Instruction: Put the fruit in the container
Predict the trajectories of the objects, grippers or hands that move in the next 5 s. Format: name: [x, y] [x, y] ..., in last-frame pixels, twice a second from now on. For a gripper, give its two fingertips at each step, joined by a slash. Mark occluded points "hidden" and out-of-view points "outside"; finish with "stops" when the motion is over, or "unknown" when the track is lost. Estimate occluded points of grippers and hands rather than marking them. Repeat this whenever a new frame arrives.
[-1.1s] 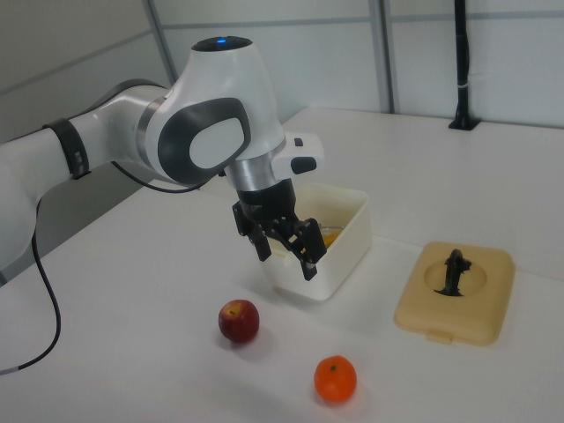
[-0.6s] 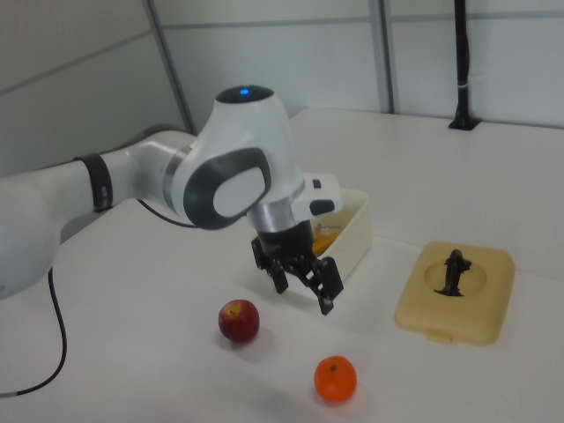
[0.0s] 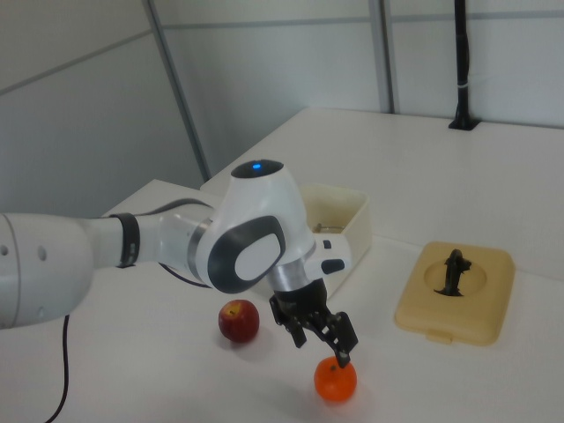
orange: [335, 379] [336, 367] [338, 355] [327, 324] [314, 289] [300, 253] [292, 256] [285, 259] stops
red apple: [239, 321] [239, 321] [239, 321] [239, 321] [239, 321] [239, 321] [239, 321] [239, 321] [239, 304] [239, 274] [239, 243]
gripper: [344, 362]/[304, 345] [355, 383]/[319, 367] [350, 375]/[323, 362] [353, 284]/[330, 263] [319, 240]/[305, 217] [299, 240]/[285, 214] [264, 252]/[238, 240] [240, 295]/[210, 286] [243, 318]/[214, 309] [254, 330]/[229, 320] [249, 261]/[225, 248]

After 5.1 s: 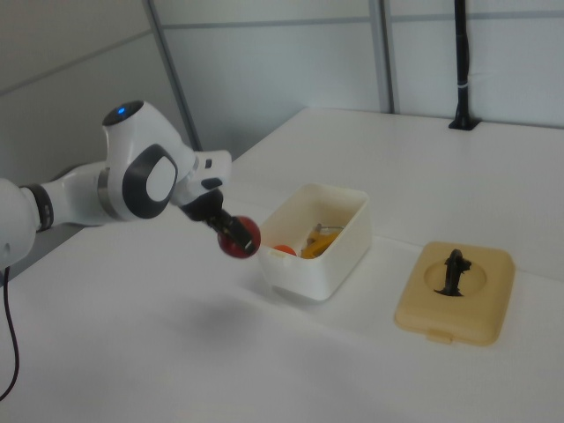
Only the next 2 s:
red apple: [239, 237] [269, 248] [300, 258] [313, 263] [313, 263]
gripper: [252, 248]/[229, 234] [300, 235]/[283, 214] [307, 228]/[290, 205] [279, 258]/[251, 245] [294, 268]/[259, 255]

